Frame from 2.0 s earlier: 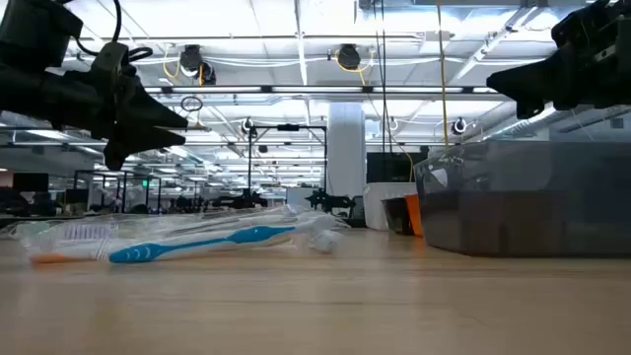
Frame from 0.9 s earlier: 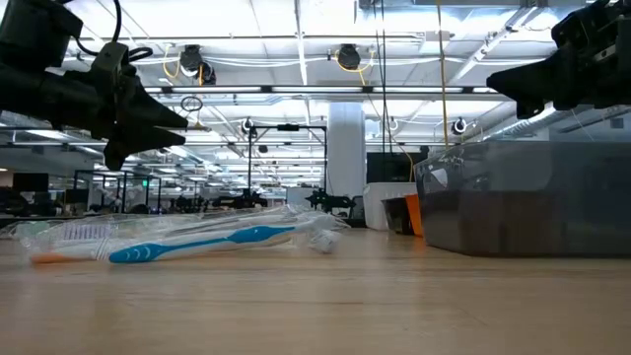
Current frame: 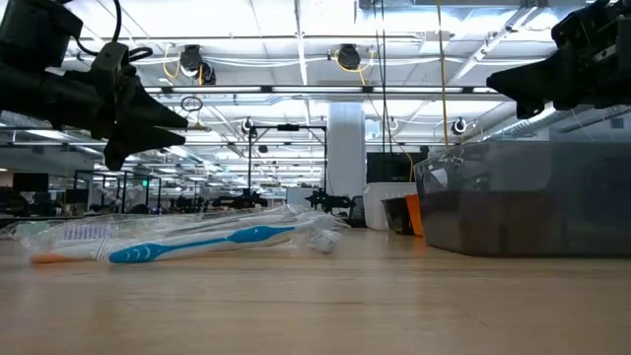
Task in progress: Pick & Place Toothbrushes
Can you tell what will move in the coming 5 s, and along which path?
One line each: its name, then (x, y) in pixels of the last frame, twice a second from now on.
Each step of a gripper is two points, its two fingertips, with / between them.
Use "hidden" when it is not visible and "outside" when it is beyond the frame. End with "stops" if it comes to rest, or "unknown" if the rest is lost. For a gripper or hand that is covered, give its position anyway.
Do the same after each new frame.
robot's left gripper: (188, 137)/(189, 122) (188, 137)/(189, 121) (189, 133)/(192, 117) (190, 119)/(194, 104) (201, 92)/(204, 76) (205, 98)/(208, 82) stops
robot's right gripper: (492, 105)/(489, 107) (492, 103)/(489, 105) (489, 99)/(486, 103) (484, 69)/(482, 74) (491, 109)/(494, 110) (514, 162)/(517, 162) (515, 188)/(528, 185) (514, 201)/(527, 198) (512, 211)/(524, 207) (514, 213)/(524, 210) (521, 217)/(522, 217)

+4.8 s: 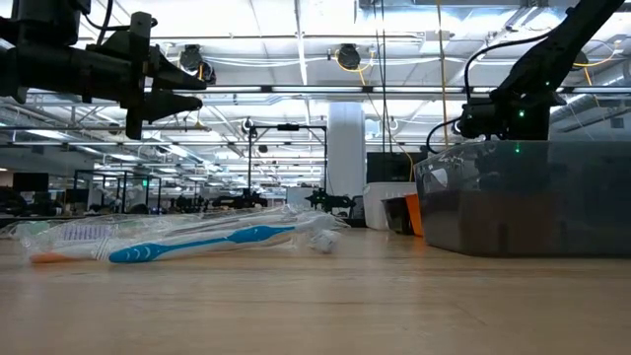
wrapped green toothbrush: hidden hidden hidden (486, 139) (432, 88) (429, 72) (427, 66) (426, 67) (427, 65) (443, 65) (456, 66)
robot's left gripper: (205, 100)/(209, 84) (205, 99)/(209, 82) (244, 68)/(246, 51) (347, 66)/(351, 50) (418, 58)/(425, 41) (422, 58)/(431, 43) (419, 65)/(429, 51) (427, 50)/(430, 44) (430, 50)/(430, 49) (441, 63)/(441, 63) (464, 43)/(465, 42)
robot's right gripper: (519, 218)/(524, 216) (520, 212)/(521, 212) (501, 161)/(502, 161) (440, 98)/(441, 99) (411, 42)/(411, 42) (404, 22)/(404, 22) (404, 14)/(404, 14) (396, 22)/(396, 22) (397, 20)/(397, 27) (417, 16)/(416, 32) (428, 36)/(428, 48)

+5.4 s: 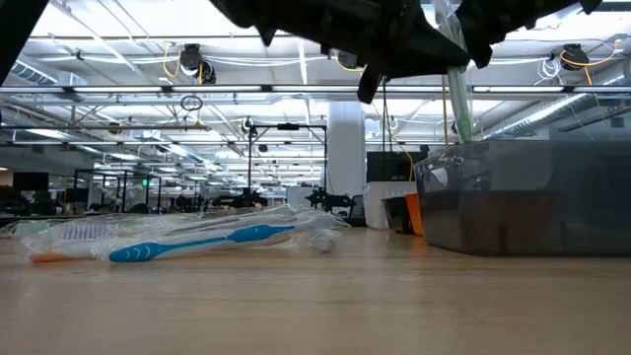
wrapped green toothbrush: (456, 71) (484, 102) (497, 137) (505, 204) (511, 231) stops
robot's left gripper: (466, 60)/(466, 59) (492, 121)/(492, 121) (510, 134)/(511, 133) (501, 145)/(512, 137) (494, 140)/(513, 126) (440, 134)/(452, 126) (386, 160)/(394, 157) (351, 153)/(357, 153) (332, 143)/(338, 141) (315, 126)/(321, 120) (318, 125)/(323, 119)
robot's right gripper: (428, 43)/(429, 55) (437, 60)/(439, 70) (445, 65)/(447, 75) (445, 67)/(447, 77) (462, 94)/(467, 101) (511, 146)/(522, 147) (536, 183)/(548, 180) (549, 209)/(562, 205) (542, 212)/(556, 210) (542, 216)/(557, 213) (538, 228)/(552, 225)

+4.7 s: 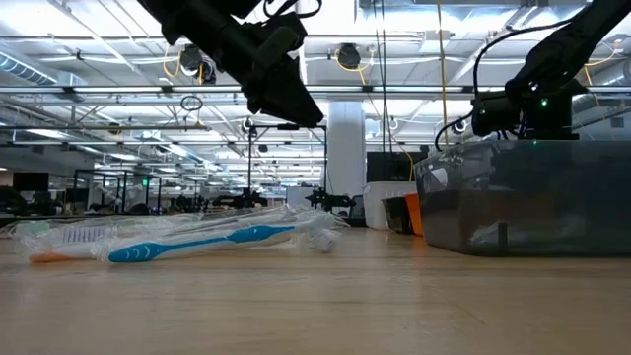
wrapped green toothbrush: hidden hidden hidden hidden hidden (424, 62) (411, 42) (400, 37) (394, 40) (396, 42) (398, 44)
robot's left gripper: (317, 125)/(323, 120) (319, 123)/(325, 116) (324, 115)/(330, 108) (329, 109)/(335, 101) (348, 72)/(356, 59) (356, 40)/(364, 23) (364, 16)/outside (376, 11)/outside (378, 30)/(387, 9) (421, 26)/(429, 8) (426, 18)/(426, 18)
robot's right gripper: (540, 222)/(555, 220) (541, 228)/(556, 224) (550, 227)/(556, 225) (542, 204)/(543, 204) (494, 158)/(494, 158) (439, 83)/(439, 83) (420, 42)/(420, 42) (411, 42)/(411, 42) (403, 45)/(403, 45) (406, 53)/(406, 53) (407, 52)/(407, 52)

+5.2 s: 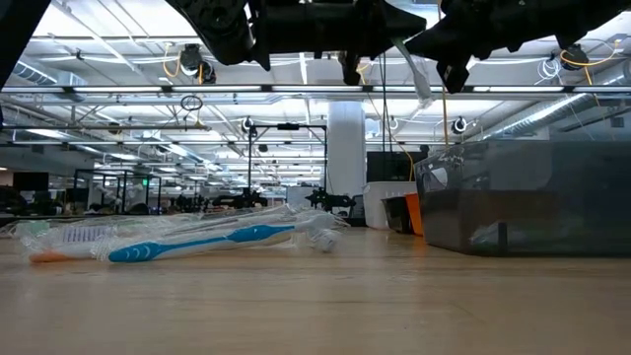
wrapped green toothbrush: (399, 44) (396, 30) (374, 49) (393, 32) (423, 65) (452, 98) (483, 132) (518, 165) (552, 199) stops
robot's left gripper: (428, 16)/(428, 16) outside outside outside outside (559, 7)/(559, 7) (540, 44)/(554, 28) (532, 45)/(556, 18) (520, 57)/(540, 35) (474, 54)/(487, 37) (464, 60)/(477, 44)
robot's right gripper: (408, 51)/(408, 51) (425, 44)/(421, 57) (431, 55)/(429, 65) (429, 65)/(429, 74) (432, 74)/(432, 83) (434, 78)/(434, 86) (434, 79)/(434, 87) (436, 83)/(437, 91) (473, 140)/(478, 144) (521, 177)/(528, 179) (539, 198)/(547, 198)

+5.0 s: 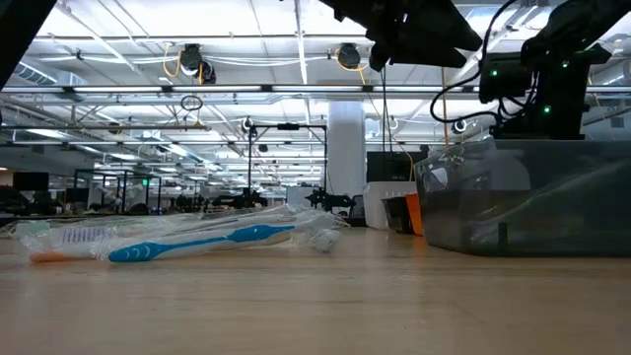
wrapped gray toothbrush: hidden hidden hidden hidden hidden (501, 143) (483, 76) (483, 45) (477, 36) (471, 43) (463, 49)
robot's left gripper: (464, 60)/(477, 44) (464, 59)/(477, 44) (464, 60)/(477, 45) (464, 60)/(477, 45) (463, 61)/(477, 45) (472, 46)/(486, 29) (453, 62)/(469, 48) (470, 31)/(485, 12) (472, 21)/(487, 1) (479, 13)/(481, 10) (476, 25)/(477, 24)
robot's right gripper: (539, 198)/(547, 198) (539, 209)/(547, 208) (539, 227)/(548, 226) (548, 229)/(549, 229) (512, 191)/(512, 191) (466, 113)/(466, 113) (447, 32)/(447, 32) (449, 1)/(449, 1) outside outside outside

